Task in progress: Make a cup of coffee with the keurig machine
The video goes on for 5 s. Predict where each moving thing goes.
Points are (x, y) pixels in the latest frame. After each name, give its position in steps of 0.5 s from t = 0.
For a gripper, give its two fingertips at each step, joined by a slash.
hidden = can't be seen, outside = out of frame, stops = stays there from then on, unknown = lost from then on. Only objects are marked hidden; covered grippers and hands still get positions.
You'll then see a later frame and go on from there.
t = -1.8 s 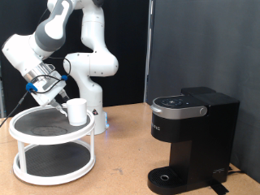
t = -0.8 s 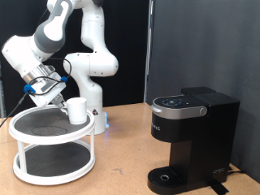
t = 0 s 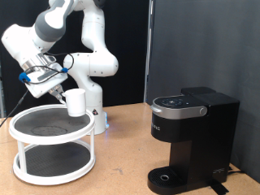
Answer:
white mug: (75, 102) (77, 101) (91, 106) (108, 112) (116, 117) (124, 127) (131, 139) (138, 146) (146, 152) (155, 154) (163, 157)
gripper: (62, 98)/(62, 98) (64, 96)/(64, 96) (77, 100)/(77, 101) (94, 107)/(94, 107) (102, 111)/(102, 111) (109, 120)/(109, 120) (117, 132)/(117, 132) (121, 142)/(121, 142) (131, 145)/(131, 145) (140, 147)/(140, 147) (148, 150)/(148, 150)

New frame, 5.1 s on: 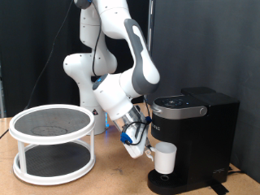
white mug: (164, 158) (167, 162) (167, 166) stops
gripper: (149, 151)/(149, 151) (152, 155)/(152, 155) (152, 156)/(152, 156) (151, 153)/(150, 160) (141, 145)/(139, 158) (135, 139)/(132, 151) (136, 128)/(135, 139) (139, 111)/(139, 120) (141, 104)/(142, 112) (146, 85)/(148, 91) (148, 65)/(148, 68)

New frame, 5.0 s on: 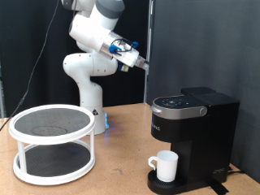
gripper: (148, 65)/(148, 68) (149, 61)/(149, 62) (146, 57)/(153, 58) (147, 58)/(156, 60) (154, 58)/(166, 61) (158, 60)/(172, 65) (161, 65)/(175, 71) (162, 74)/(175, 82) (164, 82)/(176, 89) (169, 90)/(171, 92) (168, 97)/(168, 97)

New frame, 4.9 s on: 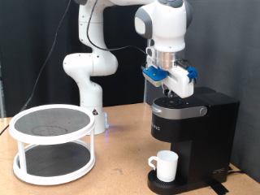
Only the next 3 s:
gripper: (168, 96)/(168, 96) (169, 100)/(169, 100) (169, 100)/(169, 100) (171, 99)/(171, 99) (172, 86)/(172, 86) (172, 92)/(172, 92) (171, 100)/(171, 100)

